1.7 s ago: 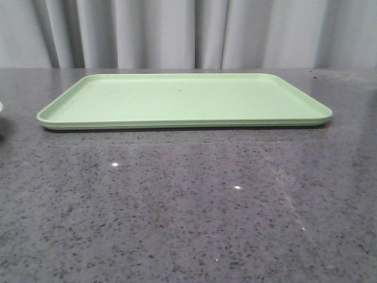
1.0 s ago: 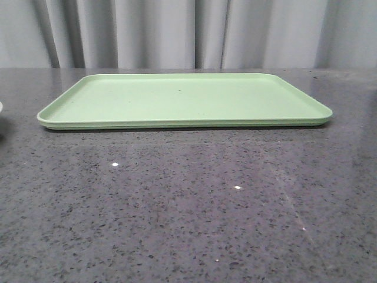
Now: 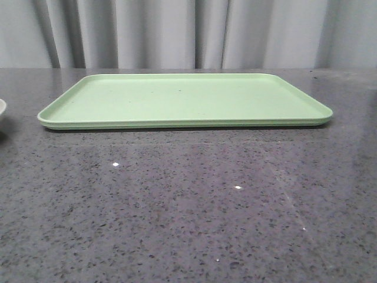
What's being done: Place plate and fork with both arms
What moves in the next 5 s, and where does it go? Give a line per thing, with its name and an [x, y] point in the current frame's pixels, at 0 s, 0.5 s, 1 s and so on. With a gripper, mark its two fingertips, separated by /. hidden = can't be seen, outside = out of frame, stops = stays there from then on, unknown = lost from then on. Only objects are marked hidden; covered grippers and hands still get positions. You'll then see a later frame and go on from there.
pale pink plate: [2, 108] [4, 108] [8, 101] [25, 87] [60, 61] [96, 35] [143, 43] [177, 75] [177, 74] [174, 82] [172, 86]
yellow fork: hidden hidden hidden hidden hidden [135, 17] [164, 39] [195, 73] [194, 73] [191, 81] [190, 84]
light blue spoon: hidden hidden hidden hidden hidden [109, 20] [139, 41] [171, 74] [170, 73] [168, 81] [166, 85]
robot's left gripper: outside outside outside outside outside outside [102, 51]/[104, 50] [123, 84]/[124, 83] [122, 83]/[123, 82] [118, 94]/[119, 93] [118, 93]/[119, 92]

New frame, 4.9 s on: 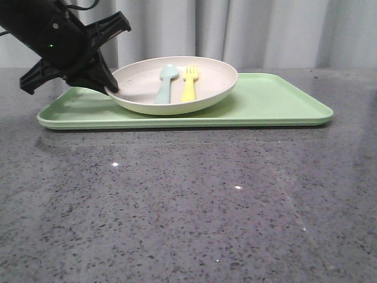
robot's left gripper: [118, 93]/[119, 92] [118, 100]/[120, 99] [119, 100]/[120, 99] [113, 104]/[126, 95] [105, 98]/[129, 83] [13, 26]/[44, 17] outside stops
robot's right gripper: outside outside outside outside outside outside outside outside outside outside [219, 17]/[255, 24]

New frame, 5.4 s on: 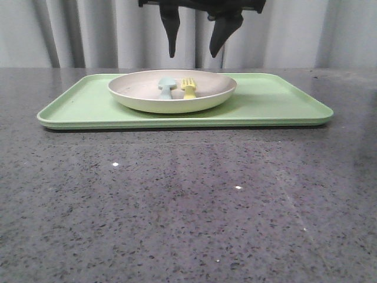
yellow fork: [189, 91] [189, 91] [189, 91] [190, 91] [196, 91] [196, 90] [214, 75] [233, 59] [254, 58] [259, 73] [261, 84]
robot's right gripper: [190, 58]/[222, 60] [190, 75]/[221, 76] [191, 98]/[221, 97] [193, 99]/[219, 98] [202, 98]/[211, 98] [202, 98]/[211, 97] [204, 75]/[213, 75] [235, 64]/[245, 64] [260, 65]/[269, 64] [264, 81]/[273, 80] [264, 93]/[274, 92]

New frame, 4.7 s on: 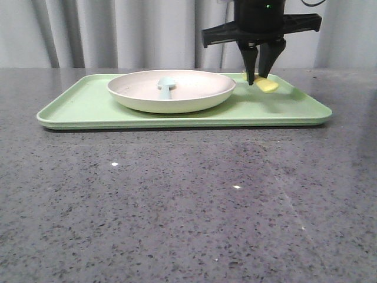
yellow fork: [262, 82] [261, 86] [262, 93] [262, 98] stops
robot's right gripper: [265, 89]/[274, 87] [263, 92]/[273, 91] [265, 103]/[275, 102] [265, 103]/[274, 102] [264, 103]/[274, 102] [259, 104]/[279, 101] [277, 47]/[299, 44] outside outside outside outside

